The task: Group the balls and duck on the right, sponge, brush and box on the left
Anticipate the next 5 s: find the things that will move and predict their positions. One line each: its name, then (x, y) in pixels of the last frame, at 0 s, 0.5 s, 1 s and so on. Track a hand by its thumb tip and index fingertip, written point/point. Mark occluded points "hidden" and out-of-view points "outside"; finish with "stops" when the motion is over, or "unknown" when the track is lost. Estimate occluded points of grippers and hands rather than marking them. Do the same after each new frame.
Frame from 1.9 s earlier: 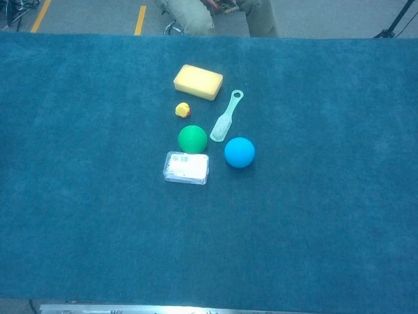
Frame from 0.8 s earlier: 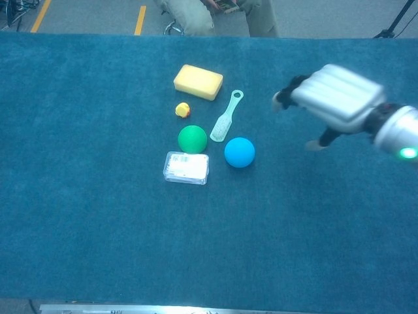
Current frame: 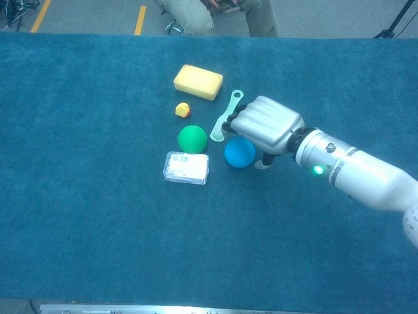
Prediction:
blue ball: (240, 152) (240, 152) (247, 151) (277, 128) (284, 123) stops
green ball: (193, 139) (193, 139) (193, 139) (193, 139) (193, 139) (193, 139) (193, 139) (193, 139) (194, 140) (203, 136) (229, 111)
right robot hand: (256, 166)/(227, 137) (252, 173)/(221, 146) (252, 170)/(230, 146) (278, 146)/(262, 122) (284, 141)/(270, 118) (276, 142)/(249, 105) (241, 143)/(202, 105) (217, 150)/(179, 118) (210, 155)/(175, 126) (212, 152)/(189, 130) (235, 129)/(215, 103)

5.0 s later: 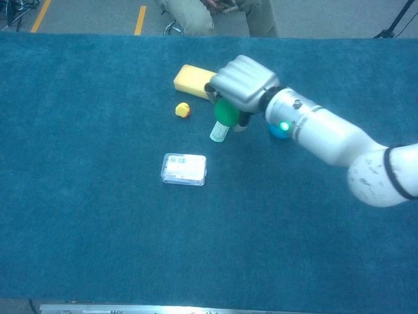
green ball: (229, 111) (258, 131) (280, 143) (274, 147) stops
left robot hand: outside outside outside outside outside outside outside (0, 156)/(23, 103) (40, 166)/(75, 115) (101, 180)/(139, 140) (144, 192)/(181, 157)
right robot hand: (235, 129)/(215, 103) (266, 148)/(243, 122) (289, 160)/(265, 137) (285, 162)/(259, 139) (282, 161)/(246, 129) (273, 160)/(237, 125) (253, 164)/(210, 133) (283, 131)/(241, 89) (321, 115)/(282, 68) (335, 109)/(301, 63) (340, 110)/(308, 65)

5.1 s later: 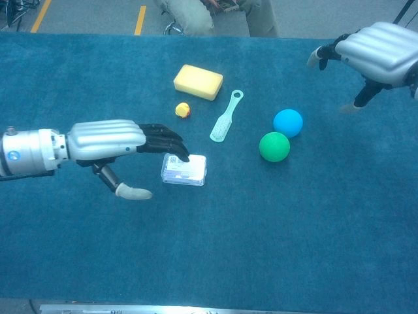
clear plastic box: (184, 169) (184, 169) (184, 169) (172, 171) (142, 173) (131, 177) (133, 179) stops
left robot hand: (152, 195)/(188, 160) (173, 197)/(201, 170) (180, 199)/(205, 174) (172, 198)/(197, 174) (136, 180)/(157, 157) (114, 153)/(134, 128) (102, 138)/(124, 103) (117, 120)/(138, 89) (153, 95)/(161, 94) (169, 106)/(174, 104) (184, 112)/(190, 112)
right robot hand: (341, 110)/(309, 66) (344, 110)/(314, 67) (345, 111)/(315, 68) (346, 111)/(317, 68) (344, 110)/(316, 66) (344, 108)/(316, 64) (340, 105)/(313, 61) (343, 101)/(317, 57) (355, 100)/(329, 55) (360, 100)/(337, 55) (364, 101)/(341, 55)

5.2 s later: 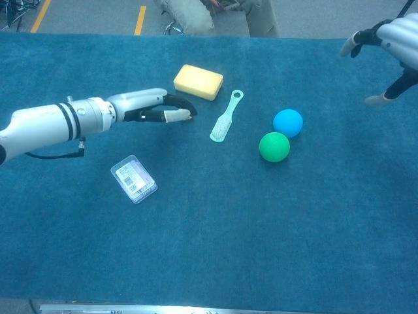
yellow rubber duck: (186, 114) (185, 115) (185, 115) (185, 115) (185, 115) (185, 115) (185, 117) (190, 126) (193, 128) (190, 125) (189, 125)
left robot hand: (189, 114)/(196, 114) (150, 97)/(162, 89) (75, 80)/(88, 55) (28, 85)/(42, 51) (6, 92)/(20, 56) (0, 94)/(10, 57) (0, 94)/(7, 57) (0, 95)/(9, 57) (0, 97)/(11, 60) (0, 99)/(9, 62) (0, 100)/(6, 63)
right robot hand: (366, 101)/(343, 55) (344, 100)/(315, 57) (287, 110)/(254, 75) (243, 118)/(213, 91) (214, 124)/(188, 100) (199, 127)/(175, 105) (194, 132)/(171, 111) (201, 142)/(176, 121) (205, 143)/(179, 123) (202, 139)/(176, 119) (196, 138)/(176, 120)

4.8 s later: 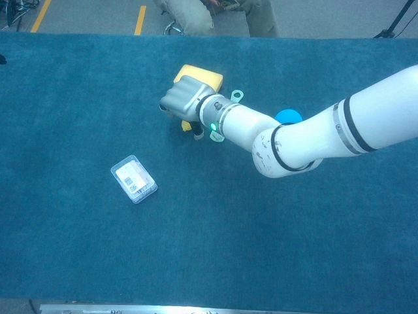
yellow rubber duck: (189, 124) (190, 126) (193, 129) (202, 125) (231, 102) (274, 91) (303, 94) (300, 120) (294, 147) (281, 177) (273, 182)
left robot hand: (0, 100)/(6, 63) (0, 100)/(6, 62) (0, 99)/(4, 61) (0, 99)/(6, 62) (0, 103)/(17, 65) (11, 107)/(30, 69) (15, 107)/(35, 70) (17, 108)/(36, 72) (22, 109)/(42, 73) stops
right robot hand: (197, 138)/(172, 118) (195, 137)/(182, 123) (198, 140)/(185, 127) (206, 137)/(194, 123) (236, 114)/(224, 97) (277, 103)/(268, 85) (306, 106)/(297, 88) (305, 132)/(294, 114) (299, 159)/(286, 143) (293, 167)/(270, 150) (286, 146)/(261, 124)

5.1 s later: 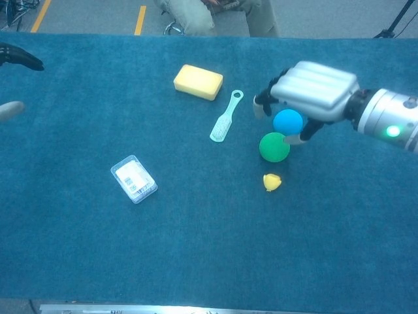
mint green brush: (226, 117) (226, 117) (226, 117) (226, 117) (224, 117) (221, 118) (219, 118) (212, 116) (212, 116) (211, 117) (207, 118)
left robot hand: (24, 106)/(43, 69) (23, 107)/(43, 67) (3, 110)/(25, 69) (1, 111)/(22, 70) (0, 108)/(10, 67) (0, 106)/(4, 65) (0, 104)/(3, 63) (0, 102)/(1, 61) (0, 105)/(8, 64) (0, 105)/(5, 64) outside
right robot hand: (285, 140)/(259, 118) (283, 113)/(257, 86) (252, 128)/(223, 88) (248, 143)/(223, 109) (230, 145)/(206, 108) (222, 147)/(197, 107) (222, 148)/(196, 107) (217, 138)/(194, 97) (231, 134)/(227, 106) (223, 145)/(219, 117) (214, 148)/(211, 120)

